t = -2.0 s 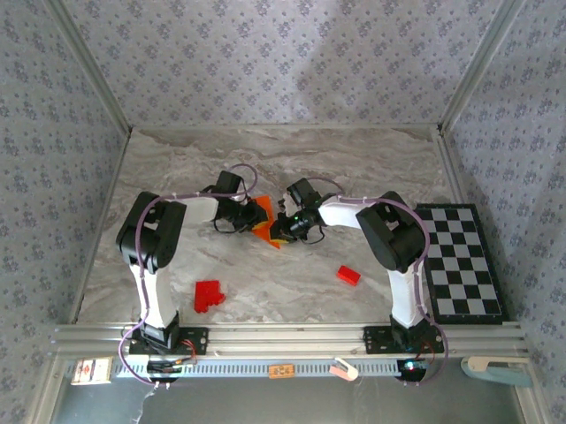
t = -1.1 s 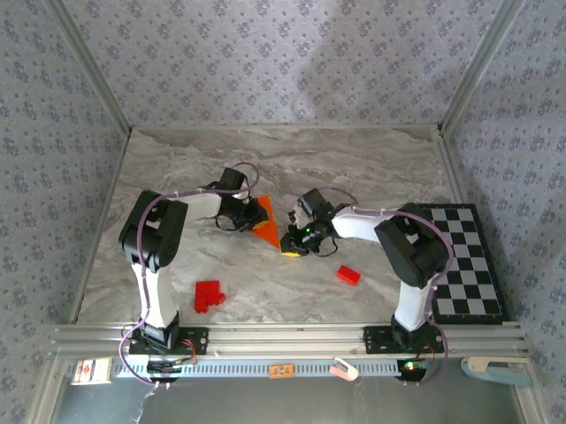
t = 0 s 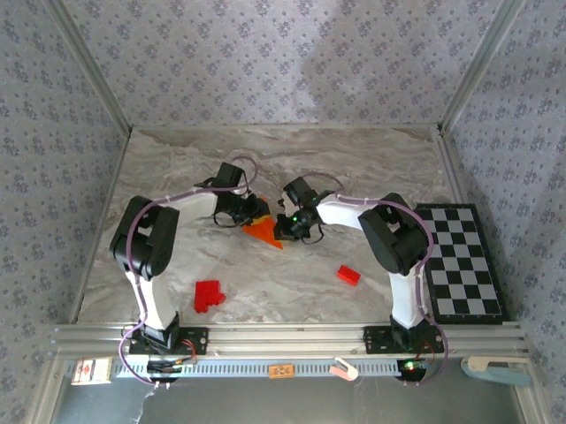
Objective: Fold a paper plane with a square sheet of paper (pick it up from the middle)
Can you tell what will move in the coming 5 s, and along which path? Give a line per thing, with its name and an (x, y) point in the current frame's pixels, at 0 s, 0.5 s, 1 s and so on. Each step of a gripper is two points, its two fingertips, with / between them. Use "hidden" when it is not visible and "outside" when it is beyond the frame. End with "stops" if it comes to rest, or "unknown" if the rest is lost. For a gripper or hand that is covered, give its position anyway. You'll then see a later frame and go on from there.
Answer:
robot's left gripper: (264, 219)/(269, 216) (260, 216)/(264, 213) (260, 216)/(264, 214) (260, 216)/(264, 214) (259, 215)/(263, 212) (239, 200)/(243, 197) (245, 198)/(248, 196) (269, 228)/(270, 226) (263, 224)/(265, 223) (233, 200)/(236, 198) (214, 191)/(227, 182)
robot's right gripper: (277, 240)/(278, 240) (279, 241)/(280, 241) (280, 241)/(281, 242) (281, 242)/(282, 242) (282, 243)/(283, 243) (282, 243)/(283, 243) (283, 244)/(284, 244) (283, 244)/(284, 244) (284, 244)/(284, 244) (283, 244)/(284, 244) (272, 223)/(280, 223)

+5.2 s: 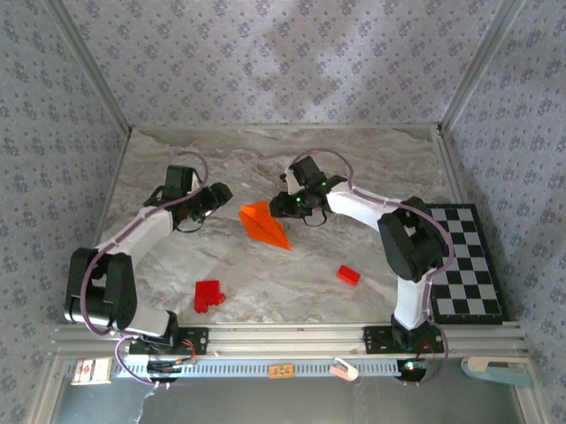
orange folded paper: (263, 224) (263, 224) (257, 220) (254, 187) (252, 171) (254, 168) (256, 167) (248, 175) (223, 181) (224, 188) (231, 193)
robot's left gripper: (214, 208)/(229, 195) (218, 217)/(235, 200) (224, 212)/(240, 194) (242, 192)/(250, 180) (256, 187)/(259, 180) (258, 182)/(259, 179) (258, 181)/(258, 180) (251, 186)/(252, 186) (235, 189)/(236, 190) (226, 204)/(227, 205) (233, 207)/(238, 209)
robot's right gripper: (272, 213)/(281, 213) (268, 218)/(273, 218) (264, 211)/(264, 211) (264, 174)/(265, 174) (261, 165)/(261, 165) (262, 165)/(262, 165) (262, 165)/(263, 165) (293, 159)/(302, 164) (317, 172)/(332, 176) (324, 178)/(339, 182) (324, 180)/(339, 183)

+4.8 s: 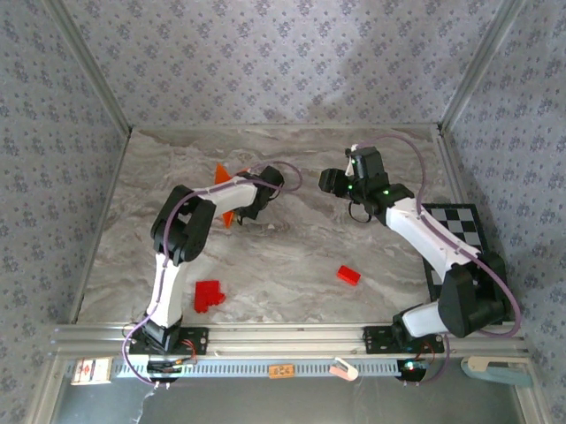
orange folded paper: (228, 192) (236, 195) (244, 199) (252, 197) (250, 196) (249, 196) (247, 197) (247, 199) (259, 215) (268, 226) (271, 226)
robot's left gripper: (231, 206)/(234, 207) (239, 208)/(247, 211) (260, 218)/(270, 218) (248, 212)/(251, 211) (243, 213)/(246, 213) (242, 208)/(247, 208) (235, 203)/(239, 203) (235, 207)/(237, 206) (251, 225)/(252, 225) (255, 233)/(256, 233) (260, 230)/(262, 230)
robot's right gripper: (324, 179)/(339, 182) (324, 180)/(339, 183) (324, 179)/(340, 184) (323, 181)/(339, 186) (319, 185)/(335, 190) (315, 186)/(331, 190) (311, 189)/(327, 193) (306, 189)/(322, 193) (296, 202)/(307, 205) (272, 211)/(278, 213) (279, 216)/(286, 218)

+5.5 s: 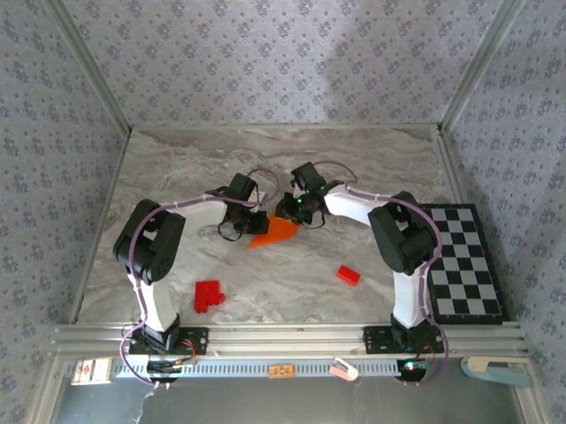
robot's left gripper: (264, 230)/(267, 230) (265, 230)/(268, 230) (263, 228)/(268, 228) (262, 237)/(264, 236) (263, 238)/(264, 237) (263, 238)/(265, 237) (264, 240)/(266, 239) (264, 240)/(266, 239) (264, 240)/(266, 238) (261, 233)/(268, 230) (268, 231)/(281, 235)
robot's right gripper: (278, 216)/(283, 218) (277, 231)/(279, 232) (279, 236)/(282, 236) (280, 235)/(282, 236) (279, 231)/(288, 234) (289, 231)/(297, 238) (288, 233)/(294, 237) (286, 230)/(290, 235) (288, 231)/(288, 231) (291, 230)/(292, 230) (296, 228)/(296, 228)

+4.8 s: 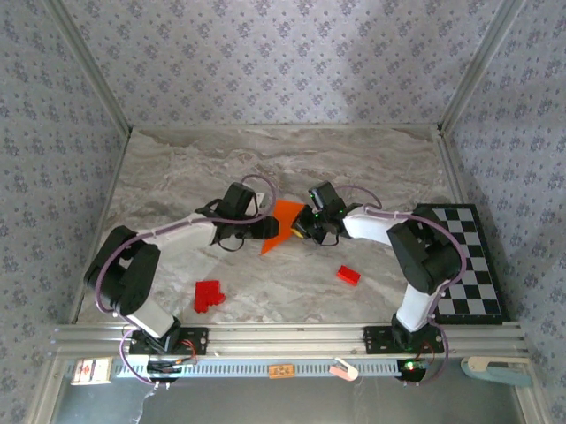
robot's left gripper: (265, 229)/(277, 229) (273, 231)/(288, 242) (276, 231)/(286, 242) (282, 233)/(287, 239) (281, 234)/(286, 241) (282, 235)/(286, 240) (282, 238)/(284, 240) (283, 239)/(283, 240) (286, 234)/(286, 234) stops
robot's right gripper: (294, 229)/(294, 229) (296, 227)/(296, 227) (296, 224)/(296, 224) (296, 225)/(297, 225) (297, 225)/(297, 226) (297, 226)/(297, 226) (295, 223)/(299, 229) (296, 219)/(307, 232) (305, 211)/(318, 224) (304, 214)/(320, 222) (296, 216)/(312, 221)

